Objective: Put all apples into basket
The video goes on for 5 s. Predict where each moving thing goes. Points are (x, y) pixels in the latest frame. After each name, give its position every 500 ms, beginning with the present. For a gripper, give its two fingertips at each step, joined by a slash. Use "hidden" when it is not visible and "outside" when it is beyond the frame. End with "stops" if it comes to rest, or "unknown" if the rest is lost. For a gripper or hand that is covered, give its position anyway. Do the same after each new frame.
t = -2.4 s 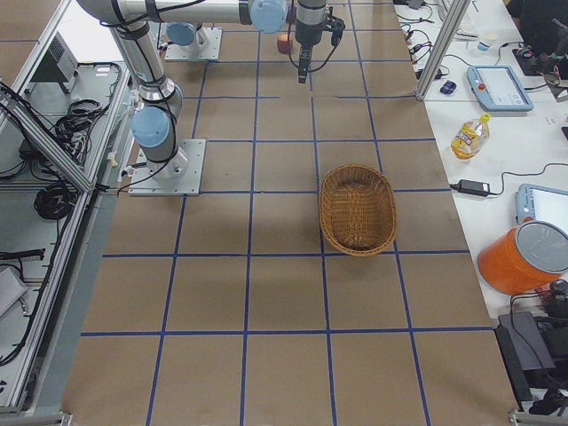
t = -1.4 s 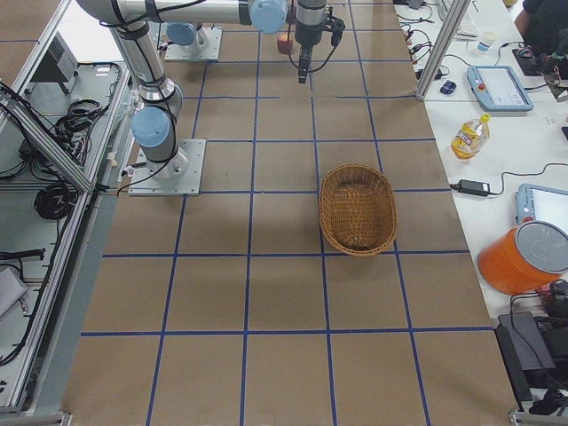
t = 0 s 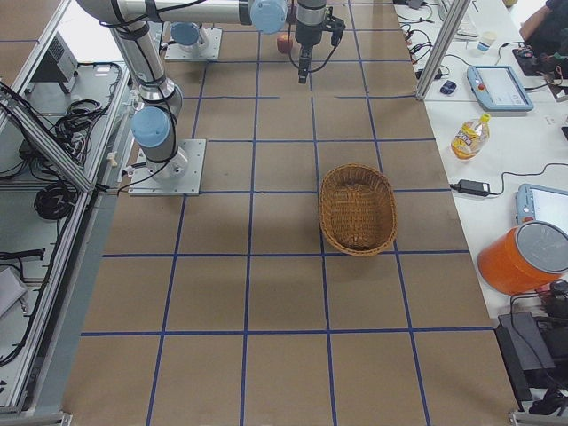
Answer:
red-yellow apple: (285, 43) (285, 43) (285, 43) (285, 43) (285, 43) (285, 43) (285, 43) (285, 43) (285, 43) (288, 47) (298, 57)
robot's left gripper: outside outside/(308, 2) (299, 0)/(302, 12) (290, 18)/(292, 30) (286, 23)/(288, 35) (285, 25)/(288, 37) (284, 27)/(287, 38) (282, 30)/(285, 41) (280, 32)/(283, 43) (283, 33)/(285, 44) (292, 31)/(295, 39)

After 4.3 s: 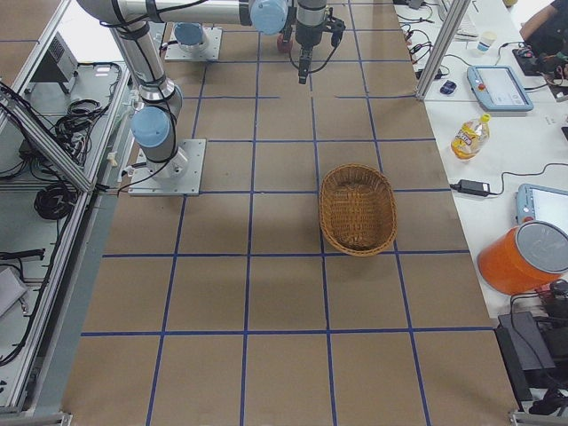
red-yellow apple: (285, 43) (295, 53) (305, 63) (314, 73) (320, 87) (323, 95) stops
robot's left gripper: (280, 33)/(283, 44) (289, 33)/(291, 42) (300, 35)/(306, 42) (311, 64)/(317, 71) (316, 79)/(323, 87) (328, 48)/(333, 58) outside/(319, 5) outside (293, 0)/(291, 9) (293, 3)/(291, 12) (290, 8)/(289, 17)
robot's right gripper: (306, 65)/(302, 83) (305, 66)/(302, 83) (306, 66)/(302, 83) (307, 66)/(303, 84) (317, 71)/(313, 89) (322, 83)/(318, 101) (328, 76)/(322, 93) (327, 76)/(321, 91) (323, 82)/(317, 96) (324, 85)/(319, 100) (327, 81)/(322, 96)

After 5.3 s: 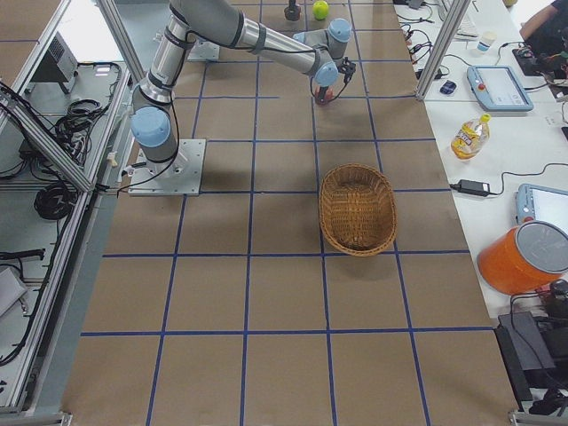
red-yellow apple: (323, 95) (326, 102) (328, 109) (333, 138) (339, 183) (345, 219) (350, 232) stops
dark red apple: (292, 12) hidden hidden hidden hidden (318, 80) (318, 83) stops
robot's left gripper: (291, 9)/(290, 16) (299, 17)/(301, 24) (303, 36)/(307, 43) (310, 58)/(315, 65) (315, 70)/(320, 77) (315, 75)/(320, 82) (316, 72)/(323, 80) (320, 48)/(328, 56) (320, 8)/(321, 19) outside outside/(322, 0)
robot's right gripper: (325, 84)/(320, 99) (324, 88)/(320, 100) (326, 93)/(321, 105) (334, 132)/(330, 146) (341, 176)/(339, 193) (346, 211)/(344, 229) (353, 223)/(351, 241) (352, 204)/(351, 226) (344, 132)/(342, 151) (328, 77)/(327, 95) (324, 67)/(326, 83)

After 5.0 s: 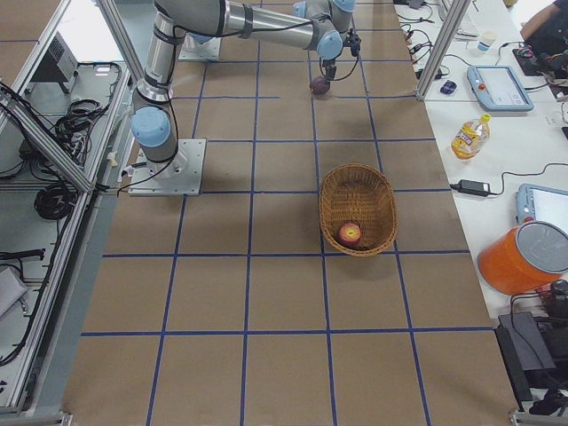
dark red apple: (319, 85) (319, 85) (319, 85) (319, 85) (322, 94) (328, 111) (334, 139) (339, 172) (345, 206) stops
green apple: hidden hidden hidden hidden (320, 10) hidden hidden hidden (322, 89) stops
robot's left gripper: outside/(322, 0) outside/(320, 7) outside/(321, 5) (319, 6)/(319, 13) (318, 6)/(318, 13) (323, 14)/(326, 19) (327, 56)/(332, 63) (319, 82)/(324, 91) (326, 69)/(332, 79) outside/(335, 7) outside
robot's right gripper: (324, 67)/(326, 83) (319, 70)/(321, 86) (317, 76)/(319, 91) (318, 79)/(319, 95) (323, 76)/(323, 89) (328, 90)/(328, 104) (340, 149)/(340, 165) (347, 189)/(348, 206) (349, 199)/(351, 216) (349, 188)/(351, 209) (344, 128)/(343, 147)

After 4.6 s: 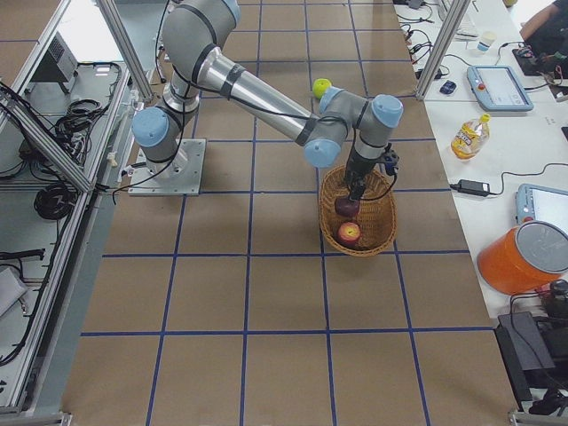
green apple: (322, 89) (322, 89) (322, 89) (322, 89) (323, 88) (324, 87) (326, 86) (334, 97) (342, 108) (348, 140) (349, 162)
robot's right gripper: (348, 181)/(350, 202) (341, 113)/(340, 131) (329, 74)/(323, 89) (331, 74)/(323, 88) (327, 79)/(319, 92) (323, 82)/(315, 95) (324, 82)/(318, 94) (331, 82)/(324, 93) (339, 103)/(333, 116) (344, 143)/(341, 159) (350, 167)/(348, 184)

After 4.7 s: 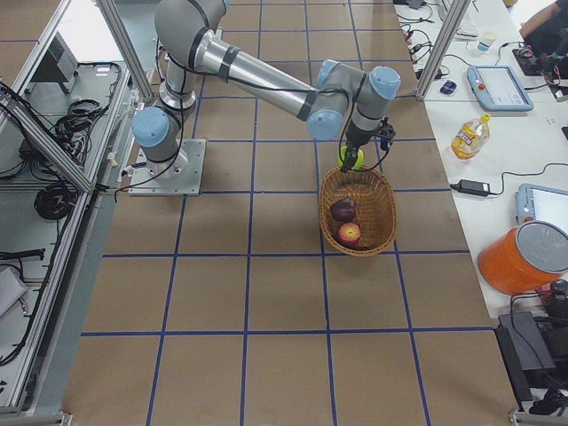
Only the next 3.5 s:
green apple: (351, 157) (348, 168) (346, 178) (346, 186) stops
robot's right gripper: (346, 156)/(344, 173) (350, 171)/(348, 188) (350, 170)/(348, 189) (344, 136)/(343, 155) (317, 86)/(315, 104) (301, 78)/(298, 96) (298, 71)/(296, 89) (294, 65)/(292, 83)

